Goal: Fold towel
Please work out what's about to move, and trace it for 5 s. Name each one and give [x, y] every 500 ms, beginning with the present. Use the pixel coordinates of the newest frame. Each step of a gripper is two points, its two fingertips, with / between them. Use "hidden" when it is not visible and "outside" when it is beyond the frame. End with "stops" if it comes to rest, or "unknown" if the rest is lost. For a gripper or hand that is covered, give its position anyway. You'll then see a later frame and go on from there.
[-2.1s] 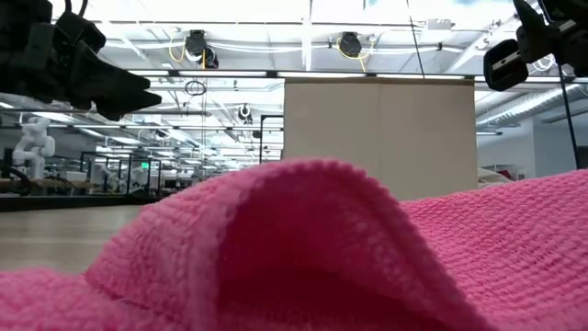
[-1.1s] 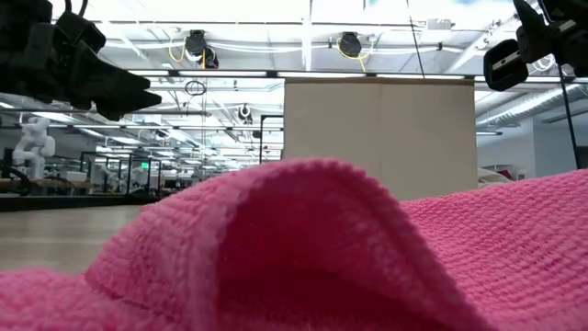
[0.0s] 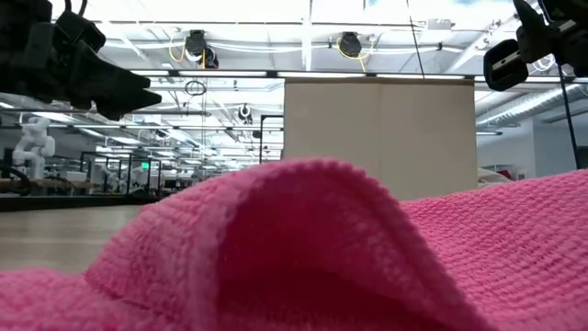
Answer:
robot's left gripper: [161, 98]/[148, 85] [164, 60]/[155, 42] outside outside outside [202, 72]/[192, 58] [189, 126]/[177, 109] [155, 146]/[136, 123] [159, 147]/[144, 124] [152, 155]/[138, 132] [145, 160]/[128, 138]
robot's right gripper: outside/[515, 1] outside/[515, 1] outside/[515, 1] outside/[515, 2] outside/[514, 2] outside/[514, 1] outside outside outside outside outside

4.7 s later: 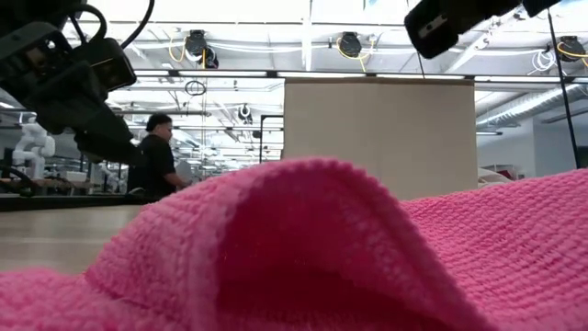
pink towel: [340, 257] [340, 257] [340, 258] [340, 254] [354, 227] [344, 150] [320, 104] [367, 157] [413, 209] [441, 241] [441, 241]
robot's left gripper: [145, 161]/[128, 138] [146, 160]/[128, 138] [148, 160]/[133, 138] [150, 159]/[136, 139] [156, 150]/[142, 126] [185, 85]/[166, 53] [183, 98]/[165, 70] [189, 124]/[173, 102] [245, 166]/[239, 153] [275, 217]/[273, 217] [289, 209]/[287, 202]
robot's right gripper: outside outside outside outside outside outside outside outside/[522, 162] [413, 166]/[388, 161] [347, 164]/[339, 170] [307, 191]/[304, 198]

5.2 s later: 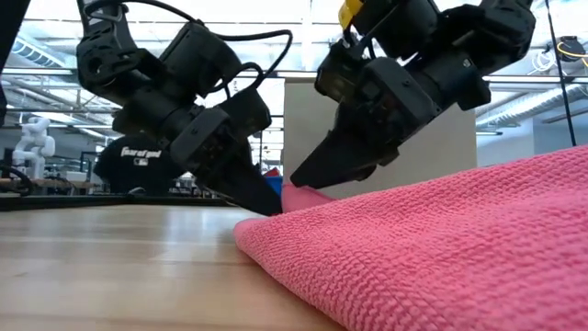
pink towel: [441, 241] [437, 232] [434, 224] [410, 189] [355, 114] [357, 129] [373, 166] [385, 198] [383, 213] [382, 222] [385, 222]
robot's left gripper: [288, 217]/[285, 213] [288, 216]/[284, 214] [295, 202]/[295, 202] [280, 65]/[280, 65] outside [158, 87]/[158, 87] [199, 114]/[199, 114] [251, 134]/[251, 134] [251, 153]/[251, 153] [253, 159]/[251, 158] [228, 223]/[210, 221]
robot's right gripper: [296, 182]/[295, 189] [305, 197]/[305, 197] [331, 137]/[331, 137] [410, 23]/[410, 23] outside outside [553, 93]/[553, 93] [492, 130]/[492, 130] [497, 164]/[486, 161] [521, 147]/[490, 145] [519, 205]/[492, 193]

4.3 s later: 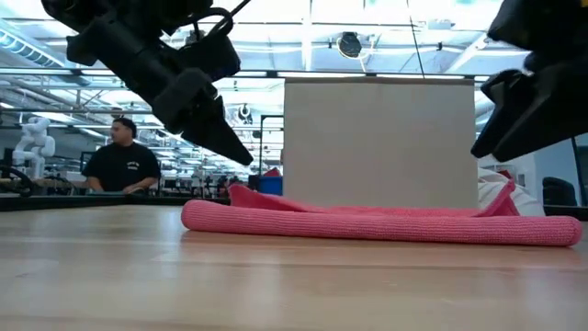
pink towel: [381, 222] [384, 222] [386, 222] [387, 223] [386, 224] [381, 224] [379, 224] [382, 219] [387, 211] [393, 202] [393, 195]
robot's left gripper: [251, 159]/[252, 159] [237, 167]/[220, 159] [237, 242]/[223, 243] [229, 248]/[214, 250] [226, 251]/[211, 253] [225, 227]/[210, 226] [237, 207]/[222, 204] [303, 142]/[299, 135] [362, 228]/[362, 231] [384, 232]/[385, 236] [412, 213]/[409, 215]
robot's right gripper: [497, 156]/[476, 153] [534, 179]/[503, 171] [495, 202]/[480, 195] [454, 190]/[454, 190] [463, 195]/[460, 188] [478, 155]/[470, 151] [539, 191]/[508, 185] [549, 244]/[517, 231] [518, 239]/[516, 238] [454, 136]/[454, 136] [407, 115]/[407, 115]

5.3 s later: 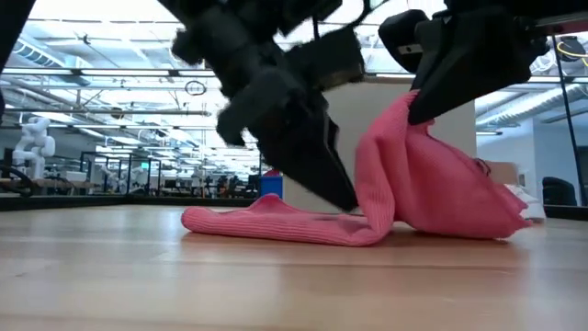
pink towel: [384, 191] [382, 197] [380, 197] [374, 197] [372, 197] [373, 194] [374, 191] [376, 188] [386, 174] [415, 148] [404, 180]
robot's left gripper: [358, 201]/[355, 206] [386, 88]/[393, 78] [376, 117]/[401, 102] [385, 146]/[401, 139] [384, 151]/[385, 151] [389, 145]/[389, 145] [395, 130]/[396, 130] [391, 135]/[391, 135] [391, 130]/[391, 129] [385, 58]/[385, 57] [341, 137]/[341, 137]
robot's right gripper: [409, 121]/[409, 121] [400, 133]/[400, 133] [397, 133]/[397, 133] [382, 127]/[382, 127] [438, 153]/[413, 147] [446, 170]/[417, 161] [446, 204]/[420, 191] [480, 219]/[463, 210] [499, 192]/[499, 192] outside [446, 114]/[446, 114]

